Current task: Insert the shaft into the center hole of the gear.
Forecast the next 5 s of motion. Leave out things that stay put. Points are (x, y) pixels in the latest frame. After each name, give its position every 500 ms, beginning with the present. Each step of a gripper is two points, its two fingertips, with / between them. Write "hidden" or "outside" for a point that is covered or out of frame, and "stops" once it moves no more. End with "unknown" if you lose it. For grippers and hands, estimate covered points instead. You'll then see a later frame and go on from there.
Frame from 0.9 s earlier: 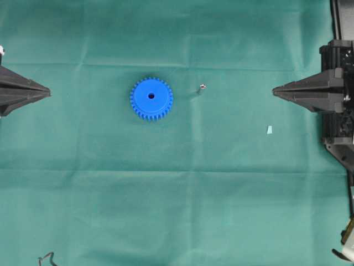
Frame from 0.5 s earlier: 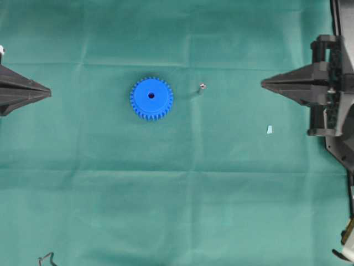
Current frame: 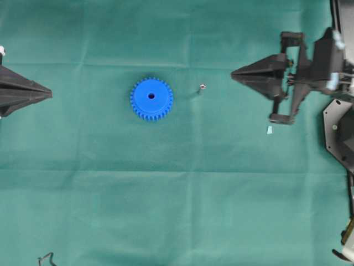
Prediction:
small metal shaft: (201, 89) (201, 89) (201, 89) (203, 86) (203, 84) (199, 81) (180, 82) (162, 84) (154, 85) (152, 86) (152, 89)
robot's right gripper: (234, 78)/(236, 69) (201, 90)/(209, 64) (193, 92)/(202, 70) (196, 88)/(198, 83) (200, 82)/(202, 77) (198, 80)/(199, 74) (159, 81)/(161, 76) (148, 82)/(149, 76) (147, 87)/(149, 82) (145, 88)/(147, 82) (145, 90)/(146, 85)

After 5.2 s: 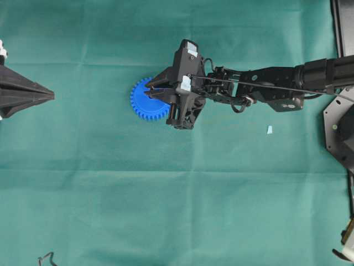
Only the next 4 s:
robot's right gripper: (144, 92)/(146, 86) (144, 92)/(146, 86) (143, 95)/(144, 89) (142, 94)/(144, 89) (137, 107)/(146, 77) (138, 98)/(147, 68) (152, 93)/(160, 61) (202, 90)/(209, 56) (233, 92)/(238, 58)

